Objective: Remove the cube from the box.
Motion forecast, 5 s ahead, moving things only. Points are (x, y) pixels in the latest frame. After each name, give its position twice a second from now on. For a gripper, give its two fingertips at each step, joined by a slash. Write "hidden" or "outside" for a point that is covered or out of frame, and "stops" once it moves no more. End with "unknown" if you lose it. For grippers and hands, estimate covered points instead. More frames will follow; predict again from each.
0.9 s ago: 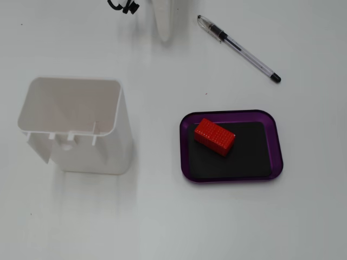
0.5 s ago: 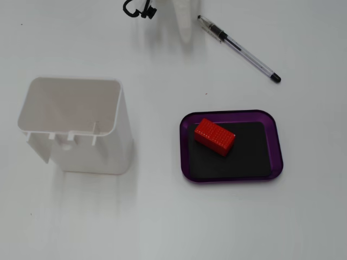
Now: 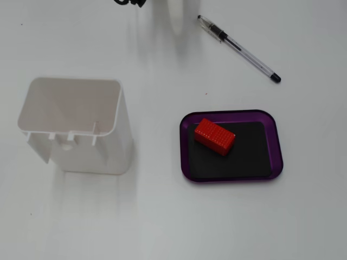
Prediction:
red rectangular block: (215, 137) (215, 137) (215, 137) (215, 137) (215, 137) (214, 120) (213, 76) (212, 32) (205, 53) (199, 68) (198, 65)
white robot gripper: (177, 33)/(178, 35) (230, 61)/(229, 58) (215, 127)/(218, 111) (201, 150)/(211, 127) (198, 152)/(210, 127) (200, 136)/(209, 113) (201, 91)/(205, 71) (202, 45)/(202, 29) (198, 65)/(197, 48) (196, 79)/(194, 60) outside

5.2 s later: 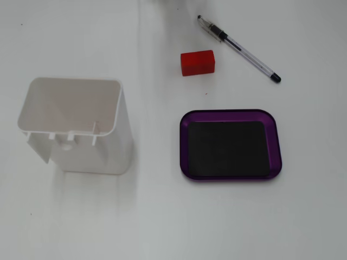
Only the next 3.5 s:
white robot gripper: outside (145, 36)/(149, 34) (162, 47)/(163, 47) (172, 40)/(173, 42) stops

